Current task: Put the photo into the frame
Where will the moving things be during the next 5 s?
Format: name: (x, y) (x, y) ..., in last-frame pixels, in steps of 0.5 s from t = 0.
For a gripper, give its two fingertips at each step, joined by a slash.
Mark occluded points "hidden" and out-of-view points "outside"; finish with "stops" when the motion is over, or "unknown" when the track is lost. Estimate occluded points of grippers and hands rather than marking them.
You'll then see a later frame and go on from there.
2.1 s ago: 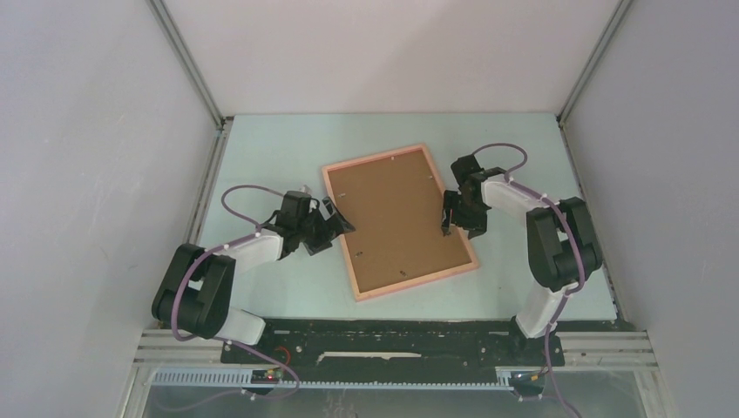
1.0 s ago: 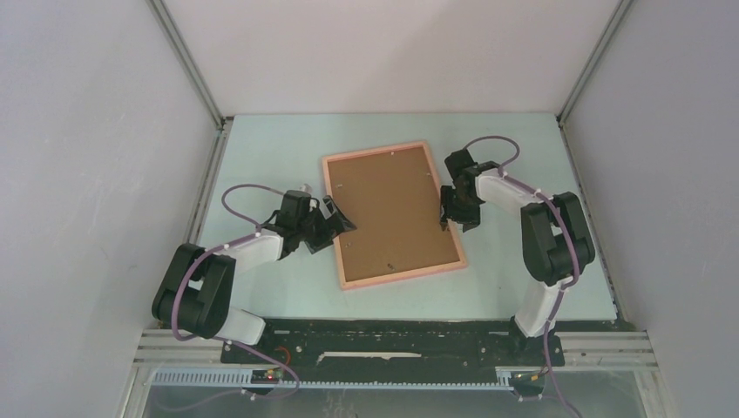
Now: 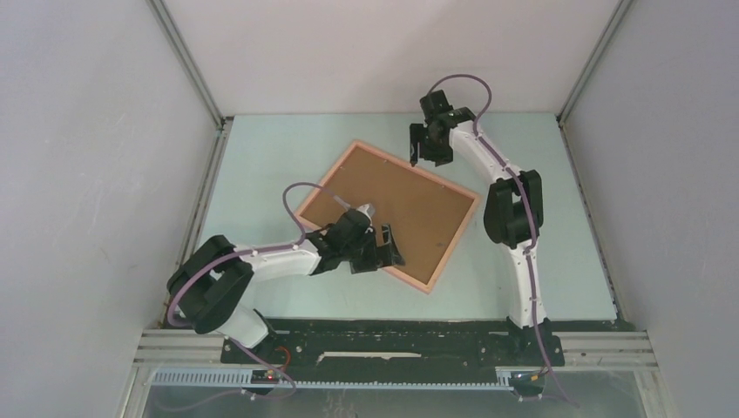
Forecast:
robot's left gripper: (376, 267)/(402, 261) (315, 208)/(341, 195) (297, 198)/(321, 183) (304, 205)/(321, 185) (304, 221)/(321, 201) stops
robot's right gripper: (416, 164)/(437, 164) (440, 231)/(461, 235) (439, 240)/(460, 249) (437, 236)/(454, 244) (444, 238)/(461, 245) (443, 239)/(462, 244) (447, 241)/(461, 245) (450, 242)/(461, 245) (447, 244)/(462, 246) (457, 247)/(459, 248) (445, 243)/(461, 247)

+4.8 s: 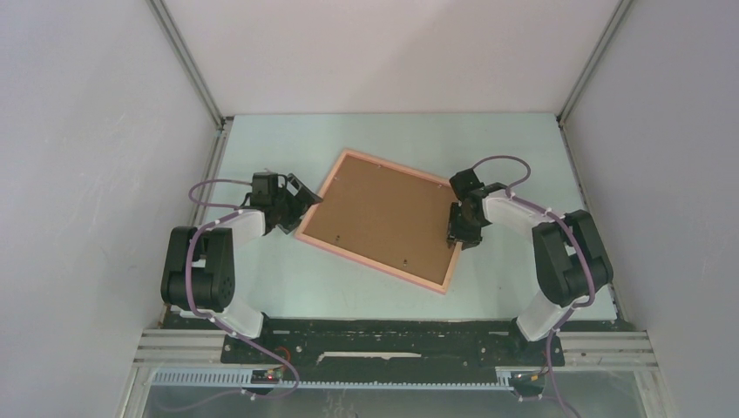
pink picture frame with brown backing: (388, 215) (391, 209) (402, 195) (393, 206) (391, 208) (391, 209) (391, 214) stops
robot's left gripper: (304, 221)/(321, 200) (309, 219)/(326, 199) (342, 249)/(365, 236) (346, 254)/(373, 247) (323, 181)/(349, 168) (322, 183)/(348, 174) (324, 214)/(345, 198) (326, 224)/(346, 207) stops
robot's right gripper: (450, 246)/(461, 248) (446, 233)/(463, 238) (452, 177)/(473, 179) (434, 173)/(460, 176) (445, 216)/(469, 225) (435, 216)/(455, 226) (444, 220)/(464, 231) (454, 226)/(471, 238) (447, 203)/(463, 213) stops

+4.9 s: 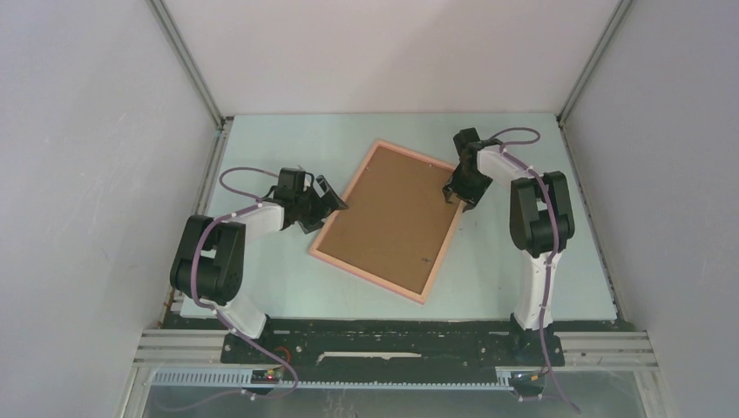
robot's right gripper: (449, 201)/(464, 210) (451, 204)/(463, 210) (457, 207)/(466, 209) (463, 205)/(469, 204) (461, 201)/(467, 201) (462, 201)/(467, 201) (465, 200)/(465, 200) (455, 199)/(466, 200) (458, 195)/(469, 196) (459, 196)/(467, 196) (465, 196)/(465, 196)

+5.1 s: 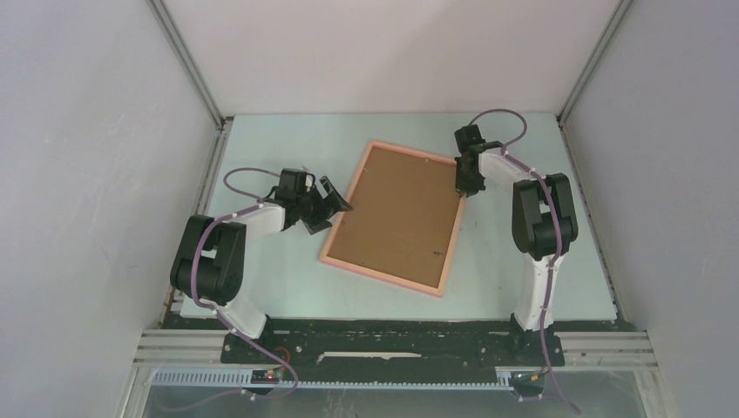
robot's left gripper: (331, 224)/(351, 208) (334, 226)/(353, 210) (341, 234)/(362, 220) (341, 243)/(364, 230) stops
robot's right gripper: (465, 195)/(465, 195) (457, 212)/(477, 218) (442, 201)/(459, 206) (452, 217)/(473, 222) (445, 231)/(464, 235) (448, 234)/(464, 236) (454, 235)/(462, 236) (452, 236)/(468, 237) (446, 242)/(465, 242) (445, 234)/(464, 236) (452, 237)/(463, 238)

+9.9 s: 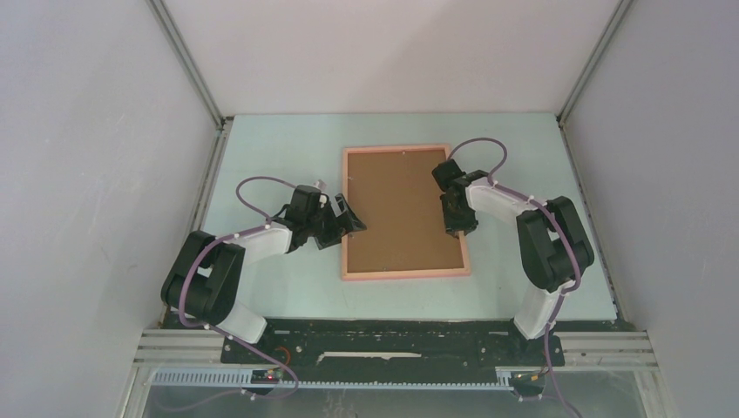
pink picture frame with brown backing: (402, 211) (402, 211) (402, 211) (402, 211) (402, 211) (402, 211) (402, 211) (401, 210) (397, 210) (394, 208) (390, 202)
robot's left gripper: (343, 240)/(365, 227) (343, 240)/(365, 227) (343, 240)/(365, 227) (343, 240)/(365, 227) (343, 240)/(365, 227) (343, 239)/(365, 227) (335, 235)/(358, 224) (351, 244)/(377, 245) (401, 253)/(421, 283) (422, 251)/(434, 281) (425, 241)/(429, 252)
robot's right gripper: (455, 234)/(464, 233) (454, 234)/(465, 233) (457, 235)/(468, 234) (460, 235)/(465, 234) (459, 235)/(464, 234) (447, 217)/(472, 218) (461, 234)/(478, 240) (458, 242)/(463, 244) (455, 246)/(457, 247) (452, 241)/(455, 242) (451, 233)/(453, 234)

